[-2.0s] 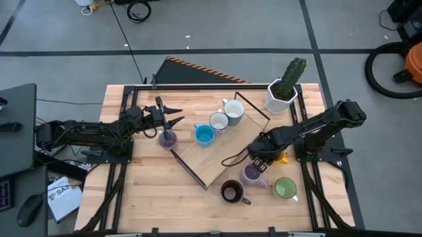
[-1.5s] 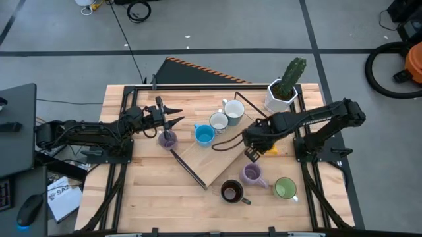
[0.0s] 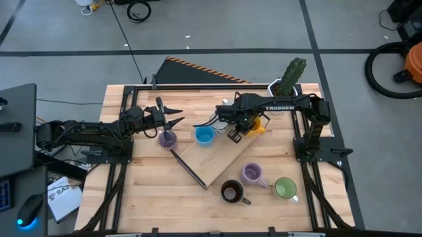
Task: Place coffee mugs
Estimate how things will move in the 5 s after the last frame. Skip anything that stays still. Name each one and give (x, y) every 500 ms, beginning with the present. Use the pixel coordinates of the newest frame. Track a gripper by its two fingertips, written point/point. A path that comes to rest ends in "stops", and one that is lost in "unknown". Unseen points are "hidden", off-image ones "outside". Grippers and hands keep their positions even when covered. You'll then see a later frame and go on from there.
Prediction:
purple mug: (252, 175) (252, 175) (252, 175) (252, 175) (252, 175) (253, 175) (253, 175) (254, 167) (248, 154) (237, 142) (238, 141)
robot's right gripper: (245, 132)/(246, 131) (244, 132)/(246, 129) (243, 131)/(246, 128) (243, 136)/(246, 132) (243, 166)/(245, 162) (245, 181)/(250, 174) (246, 180)/(250, 174) (250, 173)/(251, 172) (237, 157)/(238, 156) (232, 148)/(233, 147) (231, 146)/(233, 144)

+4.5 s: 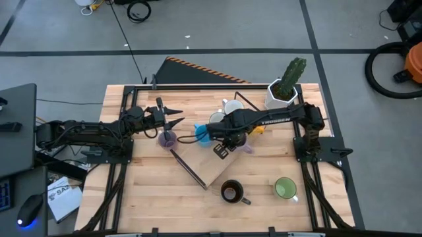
dark brown mug: (233, 192) (233, 192) (233, 192) (233, 192) (233, 192) (233, 192) (233, 192) (232, 190) (229, 178) (226, 166) (224, 158)
robot's right gripper: (232, 148)/(233, 147) (231, 146)/(233, 144) (230, 144)/(234, 141) (231, 141)/(235, 137) (225, 146)/(229, 142) (224, 179)/(227, 174) (227, 183)/(228, 176) (227, 185)/(226, 179) (228, 181)/(227, 180) (225, 164)/(225, 163) (221, 145)/(221, 143)

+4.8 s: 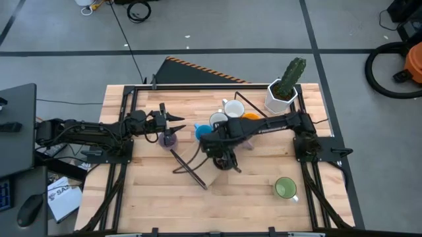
dark brown mug: (224, 159) (224, 155) (223, 150) (222, 147) stops
green mug: (285, 188) (285, 188) (285, 188) (285, 188) (285, 188) (285, 188) (285, 188) (285, 188) (280, 185) (259, 175) (241, 174)
robot's right gripper: (222, 150)/(221, 149) (222, 143)/(221, 141) (224, 140)/(223, 136) (224, 136)/(223, 130) (228, 151)/(229, 145) (249, 187)/(252, 182) (272, 191)/(278, 188) (273, 195)/(282, 189) (271, 190)/(273, 188) (249, 185)/(250, 184) (231, 191)/(232, 190)

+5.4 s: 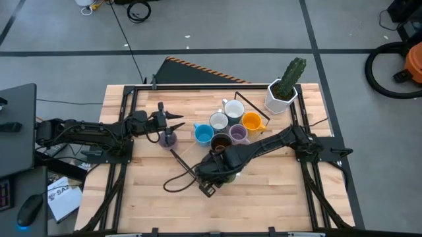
green mug: (226, 173) (220, 168) (215, 164) (212, 165) (211, 166) (209, 166) (207, 165) (206, 167) (203, 167) stops
robot's left gripper: (184, 117)/(185, 123) (184, 116)/(185, 122) (184, 116)/(185, 122) (184, 116)/(185, 122) (184, 116)/(185, 122) (184, 116)/(185, 122) (184, 117)/(185, 122) (184, 117)/(185, 123) (184, 117)/(185, 123) (184, 118)/(185, 123) (187, 129)/(187, 135)
robot's right gripper: (217, 183)/(218, 182) (209, 176)/(210, 175) (203, 170)/(204, 169) (201, 170)/(202, 170) (200, 171)/(202, 171) (198, 172)/(200, 171) (195, 169)/(197, 168) (194, 169)/(197, 167) (191, 167)/(197, 165) (193, 164)/(199, 161) (213, 171)/(217, 165)

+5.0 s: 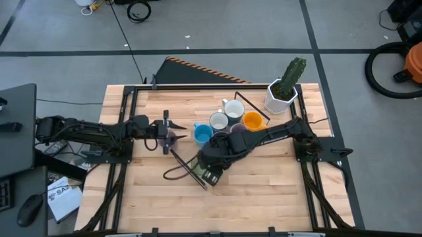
robot's right gripper: (213, 171)/(217, 165) (215, 179)/(219, 174) (209, 180)/(213, 175) (218, 183)/(223, 178) (215, 180)/(219, 175) (211, 176)/(216, 171) (212, 177)/(215, 173) (212, 179)/(214, 176) (213, 182)/(215, 180) stops

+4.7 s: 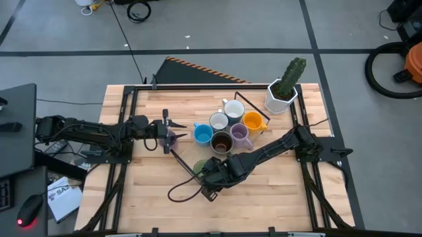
robot's right gripper: (214, 184)/(217, 181) (214, 182)/(216, 179) (214, 185)/(217, 182) (215, 186)/(220, 180) (229, 168)/(237, 161) (231, 158)/(238, 151) (229, 160)/(235, 154) (231, 158)/(233, 156) (232, 163)/(234, 161) (230, 166)/(232, 164) (232, 168)/(237, 163)

